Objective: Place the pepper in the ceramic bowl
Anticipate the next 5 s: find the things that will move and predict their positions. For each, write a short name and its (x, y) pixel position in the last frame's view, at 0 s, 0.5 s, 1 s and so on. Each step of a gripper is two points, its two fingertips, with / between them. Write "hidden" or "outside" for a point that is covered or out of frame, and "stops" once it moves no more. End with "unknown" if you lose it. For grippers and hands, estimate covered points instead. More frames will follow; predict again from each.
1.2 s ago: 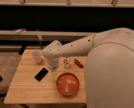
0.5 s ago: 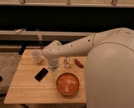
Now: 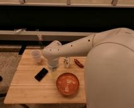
robot's right gripper: (55, 80)/(50, 67) (55, 80)/(50, 67) (55, 80)/(50, 67) (55, 79)/(50, 66) (63, 80)/(59, 66) (68, 82)/(66, 69) (74, 81)/(72, 69) (78, 77)/(78, 65) (79, 75)/(79, 63) (79, 72)/(79, 61) (79, 71)/(79, 60)

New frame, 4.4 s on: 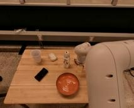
red pepper: (79, 63) (79, 63) (79, 63) (79, 63) (79, 63) (77, 64) (74, 63) (73, 64) (71, 69) (68, 74) (66, 77)
small white bottle: (67, 60) (67, 60) (67, 60) (67, 60) (67, 60) (67, 60) (65, 61) (64, 61) stops
robot's right gripper: (78, 73)/(79, 62) (79, 71)/(79, 60) (80, 70)/(80, 60) (81, 70)/(81, 60) (79, 69)/(79, 62) (79, 66)/(79, 64) (76, 65)/(76, 64) (75, 65)/(75, 65) (76, 70)/(76, 69) (73, 76)/(72, 73) (72, 83)/(69, 72)

